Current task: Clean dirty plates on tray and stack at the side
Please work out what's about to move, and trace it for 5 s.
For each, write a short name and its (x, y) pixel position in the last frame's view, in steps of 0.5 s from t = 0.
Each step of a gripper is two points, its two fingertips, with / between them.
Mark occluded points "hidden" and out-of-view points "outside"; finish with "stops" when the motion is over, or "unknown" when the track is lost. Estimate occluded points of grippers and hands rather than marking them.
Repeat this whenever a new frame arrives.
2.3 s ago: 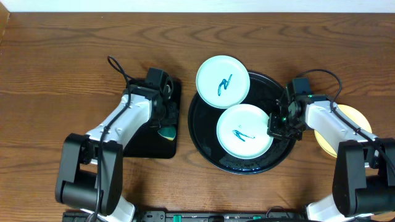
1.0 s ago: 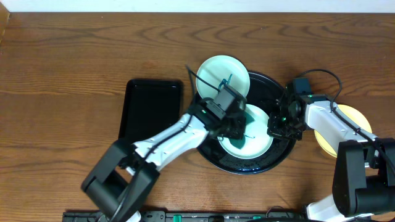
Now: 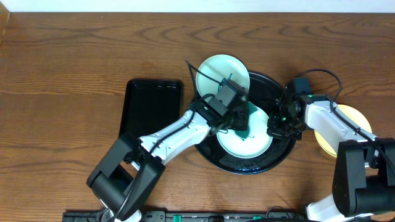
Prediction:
green and yellow sponge: (244, 121) (244, 120) (233, 118) (257, 125) (237, 124) (252, 121) (254, 123) (238, 122) (218, 116) (192, 113) (190, 113)
pale green plate: (244, 131) (244, 131) (243, 131) (244, 131) (243, 131) (244, 131) (244, 131) (244, 131) (244, 131) (247, 124) (256, 111)
robot's left gripper: (246, 118)/(247, 118) (250, 130)/(252, 131) (235, 117)/(237, 117) (259, 124)/(261, 125) (238, 124)/(240, 124) (252, 113)/(254, 113) (256, 125)/(258, 125) (230, 118)/(231, 118) (215, 112)/(217, 112) (189, 111)/(191, 111) (190, 108)/(192, 108)
robot's right gripper: (271, 134)/(271, 134) (271, 135)/(271, 135) (270, 135)/(270, 135) (270, 135)/(270, 135) (270, 135)/(270, 135) (270, 135)/(270, 135) (270, 136)/(270, 136) (270, 136)/(270, 136) (270, 132)/(270, 132) (269, 130)/(269, 130) (292, 106)/(292, 106)

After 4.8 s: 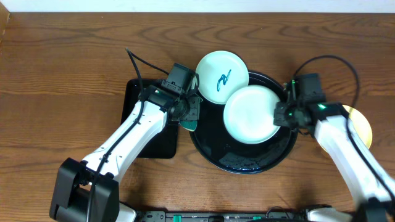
green and yellow sponge: (190, 113) (191, 112) (191, 111) (191, 110) (192, 109) (193, 108) (192, 109) (192, 109) (192, 109) (192, 109) (196, 106)
pale green plate: (252, 115) (261, 105) (269, 95) (278, 84) (269, 90) (260, 96) (302, 110) (330, 121) (339, 129) (342, 131) (343, 131)
robot's left gripper: (189, 110)/(191, 110) (190, 107)/(192, 107) (191, 107)/(193, 107) (191, 106)/(193, 106) (191, 105)/(194, 105) (192, 104)/(194, 104) (192, 105)/(194, 105) (192, 105)/(194, 105) (192, 105)/(194, 105) (192, 105)/(194, 105) (201, 96)/(203, 96)
robot's right gripper: (282, 114)/(282, 114) (298, 101)/(298, 101) (295, 92)/(295, 92) (303, 86)/(303, 86) (296, 87)/(296, 87) (290, 97)/(290, 97) (335, 120)/(335, 120) (362, 140)/(362, 140) (364, 142)/(367, 147) (354, 131)/(361, 140) (296, 103)/(305, 106)

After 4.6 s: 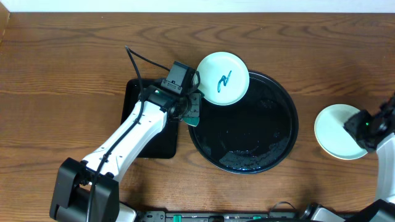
green and yellow sponge: (192, 109) (197, 105) (199, 104) (199, 107) (199, 107) (200, 107) (211, 110) (227, 114) (218, 115) (216, 112) (217, 109)
pale green plate: (223, 78) (223, 78) (223, 78) (223, 78) (225, 83) (228, 105) (228, 117) (226, 114) stops
robot's left gripper: (192, 105)/(194, 105) (202, 97)/(204, 97) (201, 101)/(203, 101) (200, 104)/(202, 104) (200, 104)/(202, 104) (200, 104)/(202, 104) (212, 107)/(214, 107) (231, 112)/(233, 112) (218, 116)/(220, 116) (219, 98)/(221, 97) (228, 109)/(230, 109)
robot's right gripper: (346, 122)/(354, 130) (288, 103)/(296, 105) (265, 79)/(275, 80) (243, 83)/(251, 83) (247, 90)/(247, 90) (255, 118)/(255, 118) (252, 110)/(254, 110) (252, 112)/(252, 112) stops

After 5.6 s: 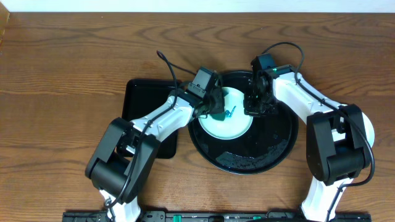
green and yellow sponge: (218, 104) (228, 101) (220, 106) (222, 103) (232, 99) (234, 100) (220, 110) (227, 104) (229, 102) (218, 108) (214, 111)
pale green plate: (225, 113) (225, 114) (225, 114) (225, 115) (225, 116) (225, 116) (223, 118) (222, 119) stops
robot's left gripper: (219, 102)/(220, 102) (236, 93)/(238, 93) (222, 107)/(224, 107) (229, 100)/(231, 100) (238, 96)/(240, 96) (235, 97)/(236, 97) (218, 111)/(219, 111) (226, 100)/(227, 100) (230, 100)/(231, 100) (212, 105)/(214, 105) (222, 121)/(224, 121)

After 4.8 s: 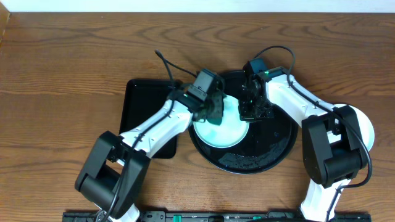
green and yellow sponge: (215, 109) (214, 115) (207, 112) (204, 113) (193, 112) (171, 109) (154, 108) (155, 112) (155, 116) stops
pale green plate: (221, 121) (222, 121) (222, 120) (221, 120) (221, 120) (226, 113) (233, 108) (241, 106) (249, 104) (254, 101) (254, 93)
robot's left gripper: (216, 108)/(218, 108) (222, 127)/(223, 127) (208, 111)/(209, 111) (212, 109)/(215, 109) (194, 111)/(196, 111) (166, 98)/(168, 98) (153, 109)/(156, 108) (149, 116)/(162, 112) (149, 119)/(162, 116) (150, 121)/(158, 119) (144, 121)/(158, 118)
robot's right gripper: (248, 120)/(248, 120) (249, 121)/(249, 121) (247, 121)/(251, 122) (247, 117)/(247, 117) (246, 122)/(246, 122) (246, 120)/(246, 120) (265, 98)/(265, 98) (277, 97)/(277, 97) (278, 97)/(278, 97) (280, 93)/(280, 93) (282, 83)/(282, 83)

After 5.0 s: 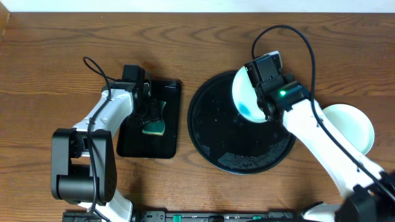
pale green plate: (254, 93) (257, 84) (258, 78) (258, 77) (269, 82) (295, 97) (322, 112) (330, 121) (330, 123) (336, 126) (342, 130)
robot's right gripper: (282, 83)/(282, 83) (281, 73)/(281, 73) (283, 71)/(283, 71) (282, 71)/(282, 71) (282, 72)/(282, 72) (319, 91)/(319, 91) (349, 127)/(349, 127) (353, 139)/(360, 147) (345, 129)/(345, 129) (342, 148)/(342, 148) (353, 151)/(355, 154)

